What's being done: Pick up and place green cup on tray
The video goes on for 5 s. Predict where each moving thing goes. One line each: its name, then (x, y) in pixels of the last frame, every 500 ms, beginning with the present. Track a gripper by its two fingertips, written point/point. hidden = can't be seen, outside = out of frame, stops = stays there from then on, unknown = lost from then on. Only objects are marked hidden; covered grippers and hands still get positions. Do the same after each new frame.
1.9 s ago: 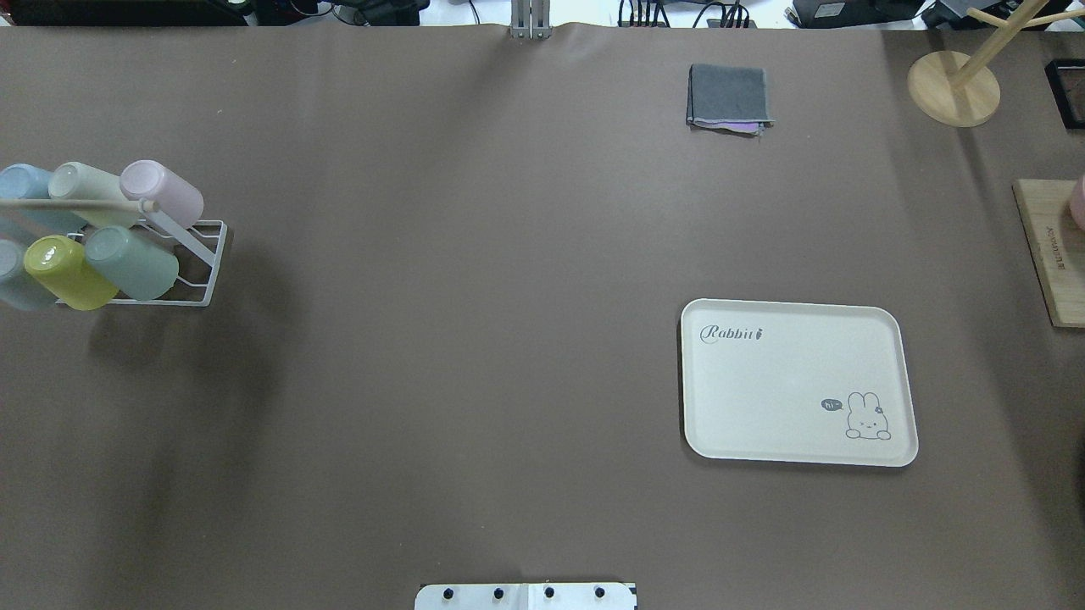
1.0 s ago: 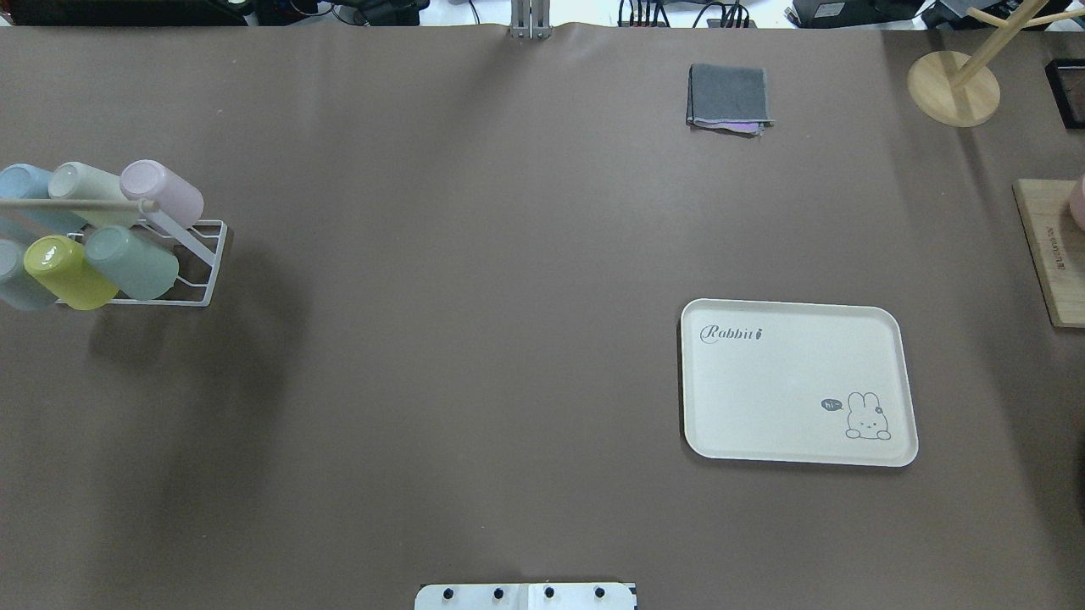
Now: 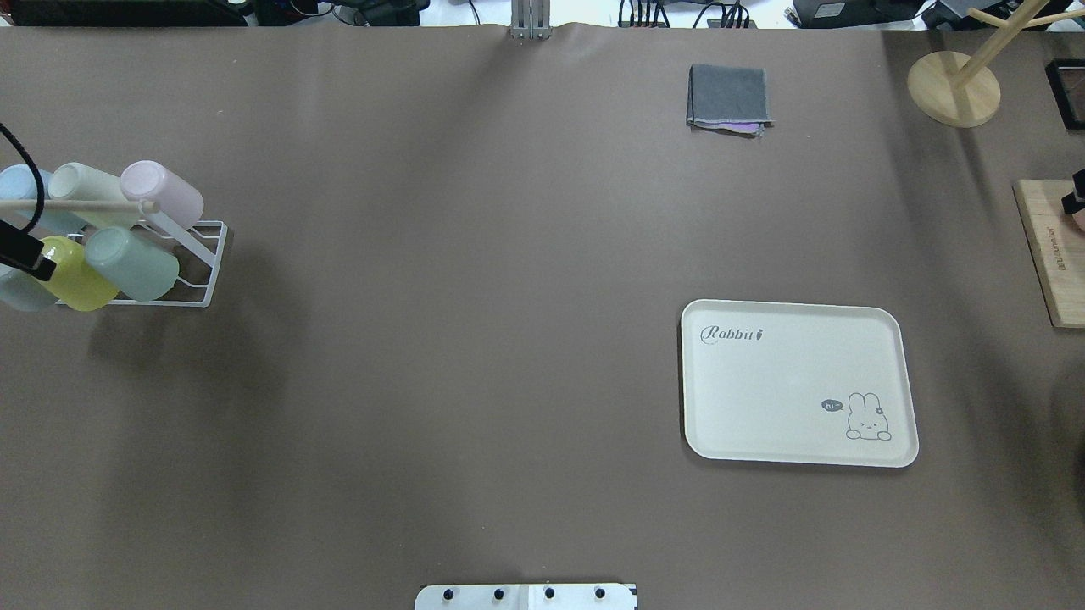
robot's left gripper: outside/(49, 275) (60, 311)/(131, 330) (113, 364)/(186, 384) (145, 406)/(220, 426) (166, 430)/(240, 451) (151, 446)/(224, 474) (100, 443)/(171, 482) (64, 387)/(125, 443) (46, 347)/(105, 406) (27, 328)/(77, 388) (43, 317)/(64, 377)
robot's right gripper: (1069, 210)/outside (1007, 210)/(1079, 214) (944, 263)/(1013, 265) (932, 319)/(1000, 320) (908, 341)/(972, 341) (895, 348)/(953, 348) (884, 357)/(938, 357) (878, 363)/(919, 364) (886, 367)/(920, 368) (894, 371)/(920, 372) (898, 373)/(917, 374)

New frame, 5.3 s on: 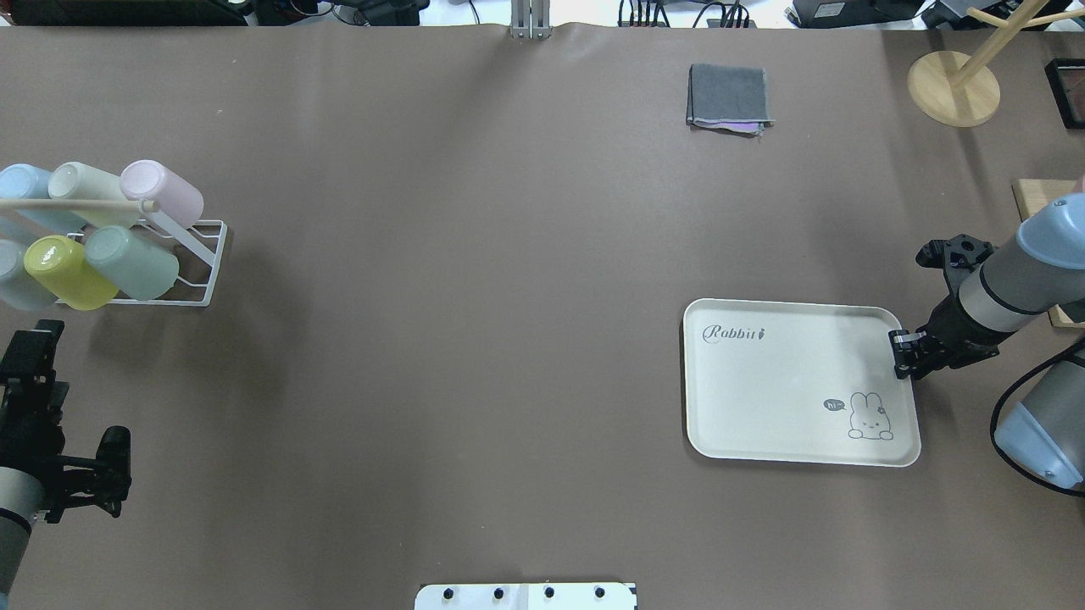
white rabbit tray: (800, 383) (798, 381) (795, 379) (779, 377) (771, 369) (742, 351) (699, 328) (631, 314) (551, 320) (495, 322) (468, 329)
robot's left gripper: (54, 323)/(58, 380) (73, 319)/(46, 365) (101, 338)/(56, 374) (139, 357)/(86, 386) (152, 351)/(93, 377) (142, 331)/(83, 355) (133, 322)/(76, 347) (151, 325)/(95, 349) (150, 313)/(94, 338) (152, 301)/(97, 328) (161, 289)/(107, 317)
robot's right gripper: (899, 373)/(914, 373) (901, 371)/(906, 371) (898, 370)/(903, 370) (887, 362)/(891, 363) (880, 356)/(884, 357) (884, 345)/(887, 345) (846, 321)/(850, 322) (746, 297)/(750, 297) (665, 304)/(668, 304) (607, 303)/(611, 304) (571, 314)/(574, 314)

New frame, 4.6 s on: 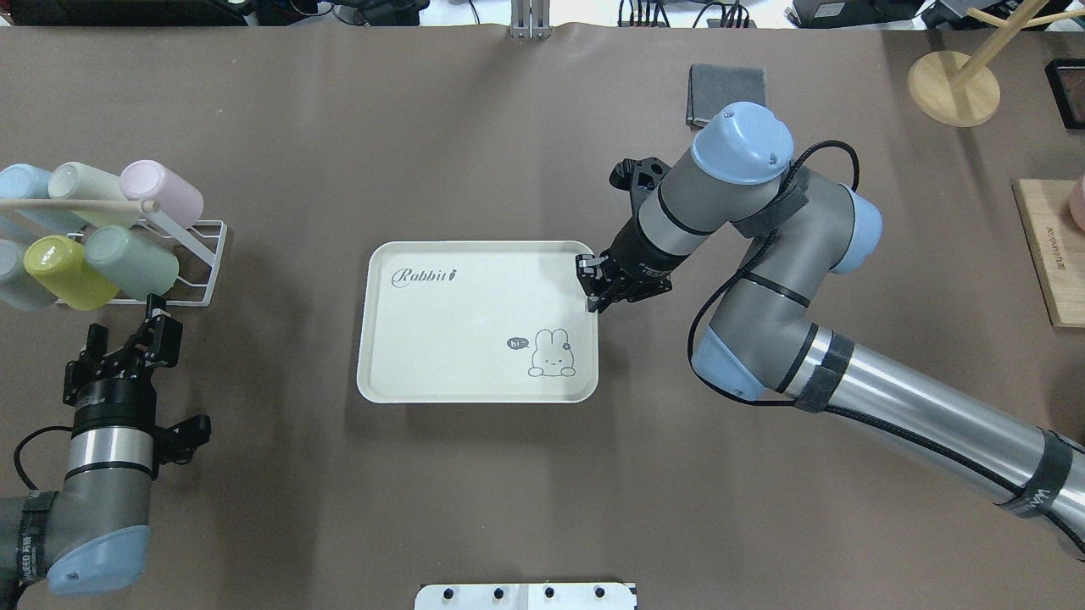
white rabbit tray: (480, 322) (464, 332) stops
robot's left gripper: (155, 298)/(101, 325) (159, 287)/(106, 315) (154, 278)/(102, 307) (165, 268)/(114, 298) (164, 258)/(110, 288) (167, 253)/(110, 281) (169, 247)/(112, 275) (166, 245)/(110, 272) (171, 244)/(123, 267) (173, 240)/(132, 260) (165, 237)/(123, 258)
robot's right gripper: (595, 305)/(599, 306) (567, 318)/(571, 318) (570, 320)/(574, 320) (558, 317)/(583, 320) (595, 285)/(650, 293) (714, 239)/(767, 242) (848, 246)/(899, 240) (1016, 225)/(1076, 213) outside outside outside

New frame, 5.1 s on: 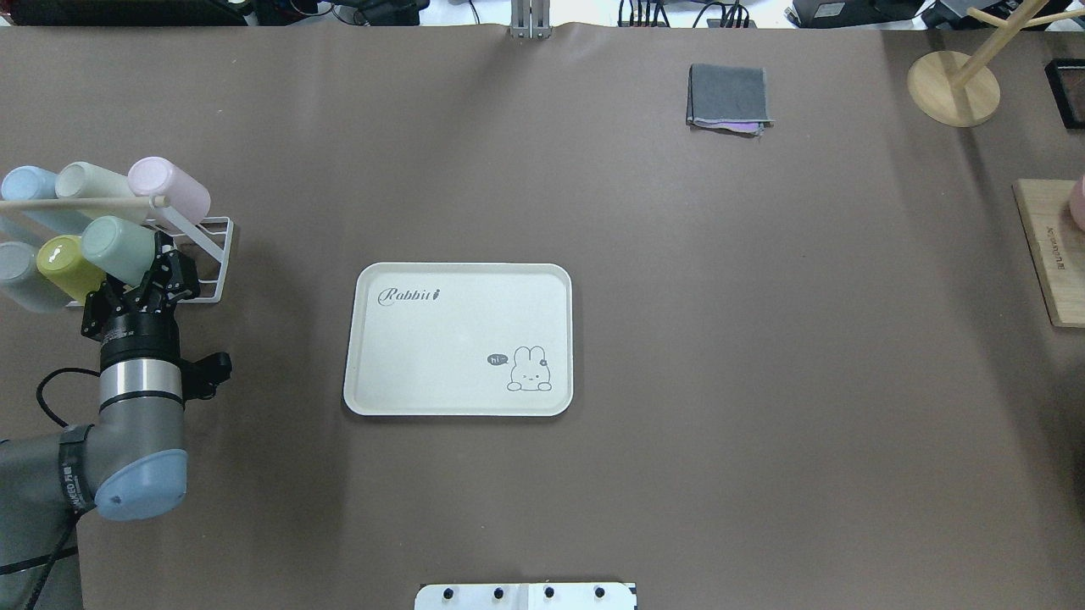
green cup: (125, 252) (118, 246) (103, 241) (93, 231) (99, 228) (118, 239) (139, 252) (162, 267) (185, 283) (233, 308) (320, 311)
robot's left gripper: (163, 236)/(120, 257) (159, 232)/(111, 252) (147, 228)/(99, 248) (142, 217)/(92, 237) (145, 201)/(110, 226) (147, 209)/(151, 246) (146, 214)/(171, 253) (150, 228)/(192, 264) (166, 258)/(218, 287) (218, 287)/(269, 310) (301, 294)/(349, 311)

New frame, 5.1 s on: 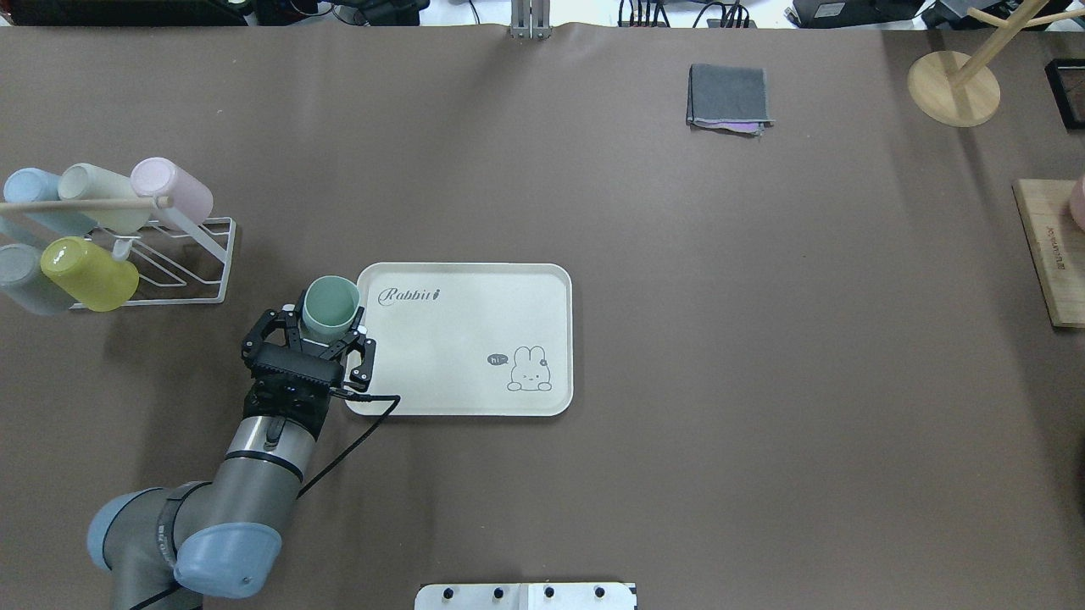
green cup: (329, 312) (357, 307) (383, 298) (425, 285) (450, 279) (453, 281) (453, 283) (453, 282) (454, 282) (453, 286) (450, 293)
robot's left gripper: (307, 295)/(355, 310) (337, 295)/(384, 305) (361, 288)/(408, 296) (406, 273)/(452, 280) (430, 267)/(474, 273) (430, 269)/(476, 277) (429, 270)/(477, 278) (427, 271)/(478, 279) (429, 269)/(482, 277) (429, 275)/(483, 282) (427, 288)/(480, 295)

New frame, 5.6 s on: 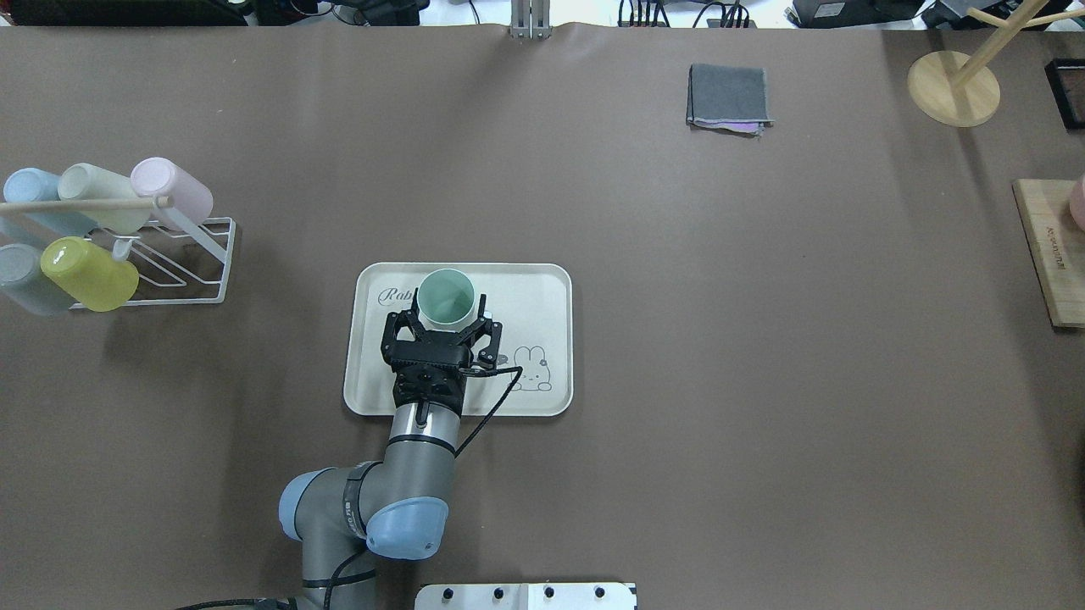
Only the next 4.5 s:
robot's left gripper: (423, 292)/(480, 298) (418, 286)/(482, 292) (394, 270)/(462, 277) (314, 253)/(388, 266) (205, 201)/(278, 216) (24, 139)/(100, 148) outside outside outside outside

